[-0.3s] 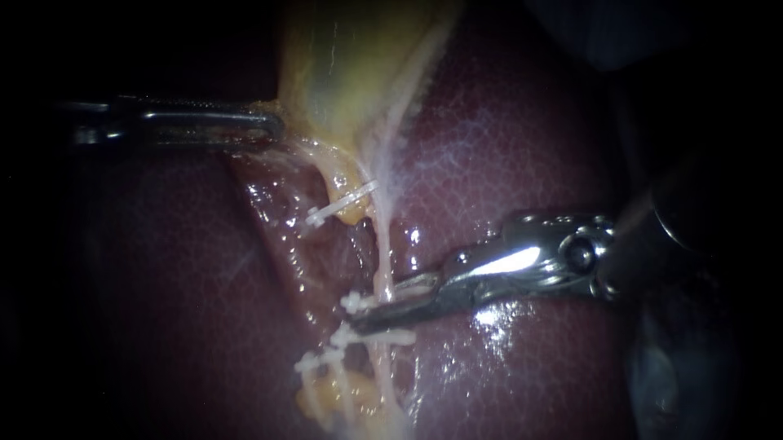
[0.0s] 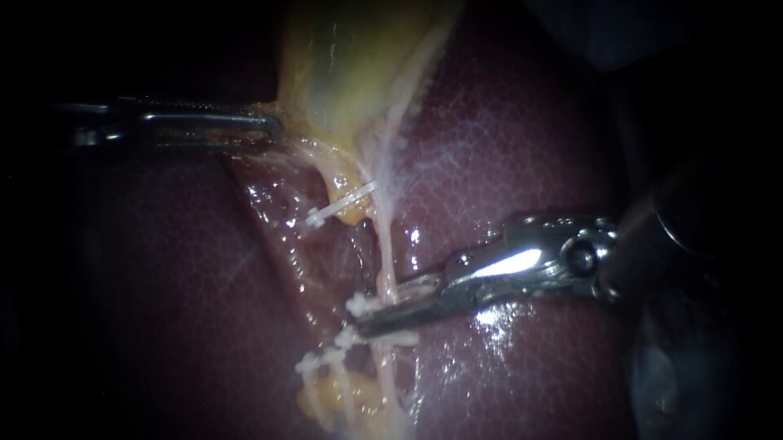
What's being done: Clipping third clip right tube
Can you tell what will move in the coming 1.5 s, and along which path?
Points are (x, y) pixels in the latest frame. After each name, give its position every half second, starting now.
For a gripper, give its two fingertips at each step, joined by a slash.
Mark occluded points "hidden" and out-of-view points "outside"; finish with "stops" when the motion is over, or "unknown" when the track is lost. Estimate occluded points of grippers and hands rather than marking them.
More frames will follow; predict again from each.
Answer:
white surgical clip: (391, 301) (391, 271) (384, 249) (377, 226)
right gripper: (357, 303)/(355, 329) (365, 257)/(347, 302) (349, 238)/(340, 279) (334, 219)/(333, 255)

